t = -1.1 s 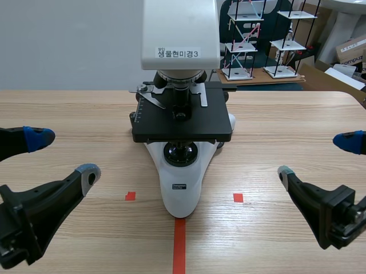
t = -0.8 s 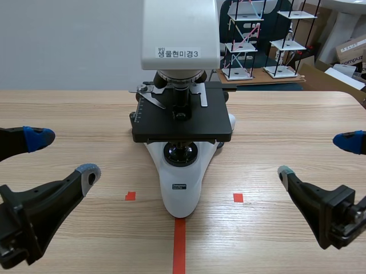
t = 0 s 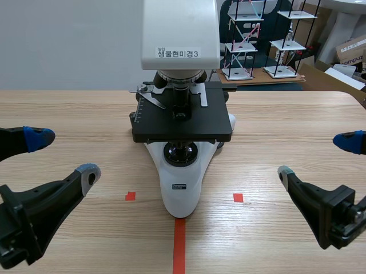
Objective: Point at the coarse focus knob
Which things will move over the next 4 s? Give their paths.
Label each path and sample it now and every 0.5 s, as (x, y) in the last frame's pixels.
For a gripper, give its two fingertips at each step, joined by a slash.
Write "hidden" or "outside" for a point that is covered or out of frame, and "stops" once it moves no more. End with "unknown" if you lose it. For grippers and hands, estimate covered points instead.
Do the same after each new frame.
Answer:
right gripper: (335, 140)/(281, 170) (321, 147)/(317, 148) (324, 92)/(320, 94) (293, 24)/(289, 26) (258, 15)/(255, 17) (243, 33)/(240, 36) (242, 37)/(239, 39) stops

